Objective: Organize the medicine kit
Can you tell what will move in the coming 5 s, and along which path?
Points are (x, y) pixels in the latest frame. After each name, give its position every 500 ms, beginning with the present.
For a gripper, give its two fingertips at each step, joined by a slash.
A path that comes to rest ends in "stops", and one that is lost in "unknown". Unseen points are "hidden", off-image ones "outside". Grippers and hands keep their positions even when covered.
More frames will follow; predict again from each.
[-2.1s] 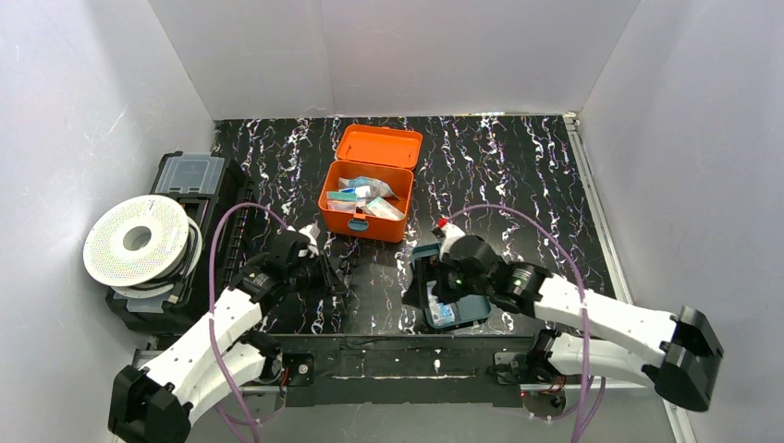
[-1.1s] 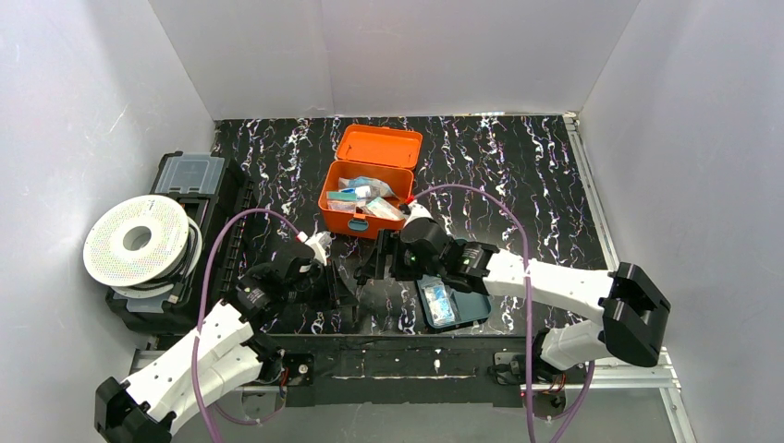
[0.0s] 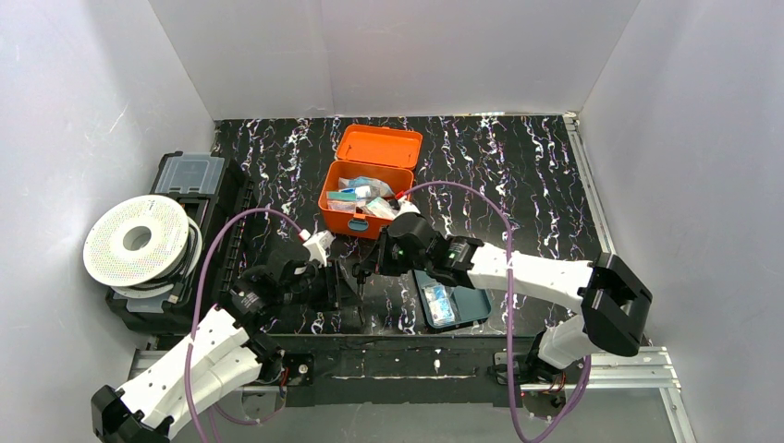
black-handled scissors: (360, 284) (395, 280) (447, 269) (457, 270) (458, 275) stops
robot's left gripper: (356, 302)/(361, 302) (347, 284)/(365, 289) (303, 268)/(335, 276) (284, 278)/(318, 286) (288, 283)/(319, 292) (289, 282)/(320, 291) (290, 283)/(321, 292) (290, 283)/(321, 292) (287, 281)/(319, 287) (291, 263)/(327, 265) (302, 222)/(339, 220)
robot's right gripper: (363, 266)/(363, 266) (397, 259)/(397, 259) (450, 249)/(450, 249) (461, 249)/(461, 248) (457, 254)/(457, 254) (453, 257)/(457, 256) (456, 243)/(473, 242) (465, 229)/(496, 226) (466, 249)/(493, 247) (445, 259)/(466, 259) (426, 250)/(451, 247)

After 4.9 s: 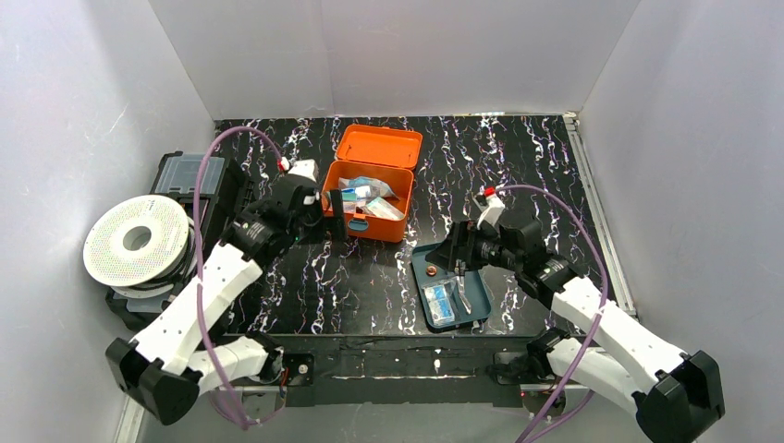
black-handled scissors: (459, 278) (459, 278) (459, 278) (459, 278) (459, 278) (459, 278) (461, 281) (463, 285) (465, 286) (478, 289) (494, 287)
orange medicine box: (370, 184) (370, 184) (370, 184) (371, 184) (370, 179) (372, 191) (378, 200) (383, 209) (381, 217) (388, 233) (396, 241)
teal tray: (451, 285) (451, 285) (451, 285) (451, 285) (451, 285) (451, 285) (453, 287) (454, 289) (457, 289) (469, 288) (481, 282)
robot's left gripper: (305, 227)/(343, 227) (303, 206)/(337, 201) (313, 200)/(334, 197) (323, 198)/(324, 198) (326, 198)/(326, 198) (327, 208)/(327, 208) (334, 216)/(334, 216) (333, 222)/(333, 222) (331, 231)/(331, 231) (335, 242)/(335, 242) (343, 248)/(343, 248)
robot's right gripper: (427, 254)/(451, 252) (438, 239)/(469, 238) (438, 236)/(469, 234) (439, 253)/(466, 250) (442, 271)/(462, 268) (447, 284)/(460, 282) (447, 287)/(458, 286) (449, 291)/(454, 290) (453, 291)/(453, 291) (468, 292)/(468, 292) (481, 287)/(481, 287)

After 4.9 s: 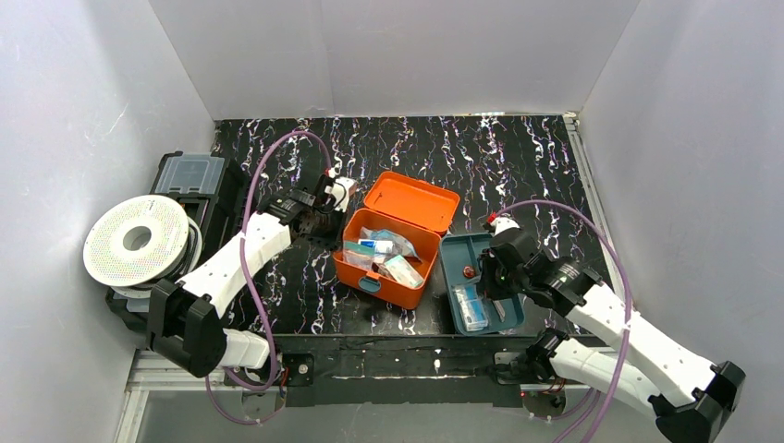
black-handled scissors: (494, 289) (496, 282) (486, 273) (475, 269) (462, 263) (442, 253) (429, 248) (427, 254) (424, 258) stops
orange medicine box: (394, 240) (405, 247) (409, 252) (410, 253) (411, 254) stops
teal tray: (481, 284) (477, 274) (464, 268) (450, 266) (437, 263) (418, 258) (406, 256) (405, 261) stops
robot's left gripper: (342, 247)/(342, 247) (351, 253)/(351, 253) (360, 252)/(363, 254) (346, 232)/(366, 245) (307, 226)/(341, 241) (306, 250)/(338, 265) (308, 262)/(338, 276) stops
robot's right gripper: (479, 288)/(479, 288) (477, 278)/(477, 278) (460, 270)/(460, 270) (449, 268)/(449, 268) (427, 259)/(427, 259) (412, 255)/(412, 255) (408, 254)/(408, 254) (407, 264)/(407, 264) (407, 266)/(407, 266) (409, 271)/(409, 271) (408, 272)/(409, 271)

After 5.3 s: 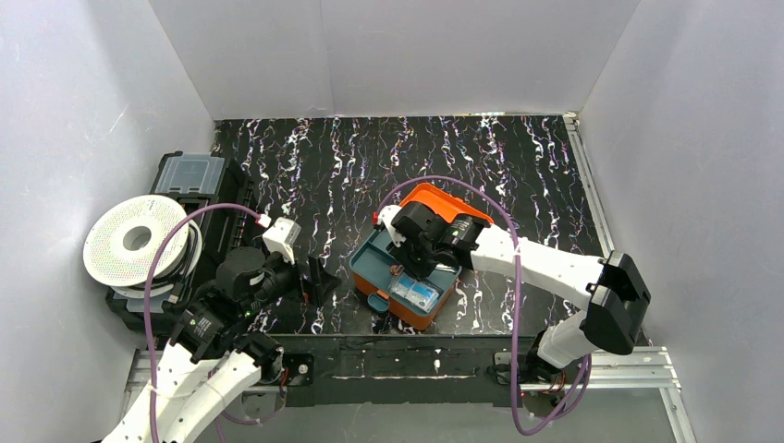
black-handled scissors: (420, 259) (419, 259) (419, 257) (419, 256) (419, 256) (419, 253) (418, 247) (410, 239) (403, 248) stops
robot's left gripper: (311, 264)/(341, 279) (311, 265)/(341, 279) (314, 266)/(343, 280) (322, 266)/(353, 276) (333, 252)/(364, 260) (348, 251)/(364, 255) (361, 254)/(361, 254) (357, 256)/(357, 256) (350, 263)/(350, 263) (347, 268)/(352, 270) (347, 269)/(351, 270)
robot's right gripper: (409, 274)/(415, 267) (408, 264)/(422, 251) (441, 238)/(468, 227) (474, 235)/(503, 238) (475, 245)/(501, 253) (473, 253)/(497, 263) (479, 249)/(500, 262) (490, 243)/(508, 258) (487, 232)/(491, 235) (474, 231)/(474, 231) (460, 225)/(460, 225)

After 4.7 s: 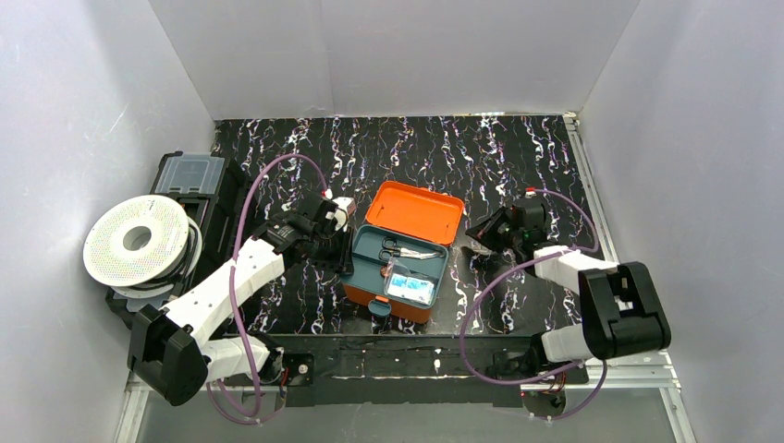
orange medicine box: (402, 251) (402, 251) (402, 246) (402, 241) (400, 242) (397, 249) (394, 263) (391, 270) stops
robot's left gripper: (347, 269)/(352, 270) (347, 270)/(350, 271) (347, 270)/(349, 271) (346, 271)/(348, 271) (345, 271)/(347, 271) (346, 257)/(356, 259) (341, 248)/(356, 248) (333, 262)/(349, 262) (321, 279)/(338, 279) (322, 275)/(341, 276) (341, 227)/(371, 232)
robot's right gripper: (469, 230)/(469, 230) (457, 220)/(457, 220) (451, 205)/(451, 205) (447, 195)/(447, 195) (447, 187)/(447, 187) (444, 196)/(444, 196) (440, 213)/(440, 213) (429, 235)/(429, 235) (435, 253)/(435, 253) (430, 288)/(431, 286) (421, 321)/(426, 314)

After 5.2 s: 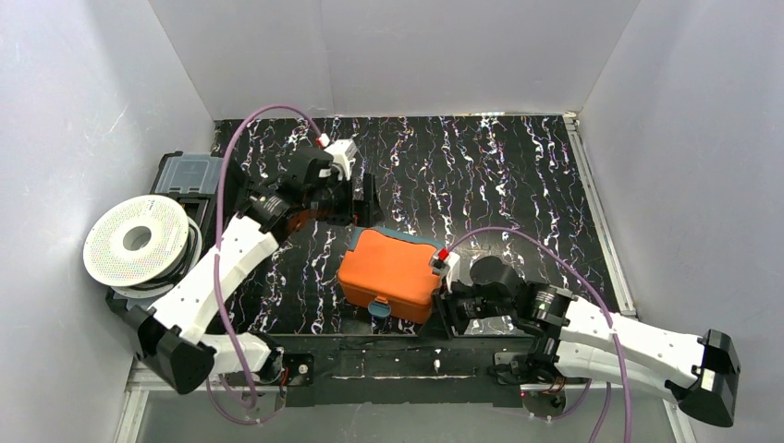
orange medicine box: (390, 273) (390, 273) (390, 267) (386, 262) (380, 257) (375, 255) (377, 261) stops
robot's left gripper: (351, 211)/(383, 217) (373, 198)/(404, 205) (372, 206)/(401, 212) (357, 214)/(387, 219) (348, 226)/(379, 231) (341, 241)/(371, 245) (341, 256)/(370, 258) (342, 271)/(369, 272) (340, 267)/(368, 269) stops
robot's right gripper: (418, 334)/(424, 325) (414, 326)/(426, 319) (417, 308)/(433, 304) (415, 291)/(436, 289) (415, 268)/(436, 269) (413, 260)/(434, 259) (420, 250)/(441, 249) (429, 261)/(446, 265) (430, 271)/(444, 277) (426, 270)/(436, 276) (426, 271)/(431, 275)

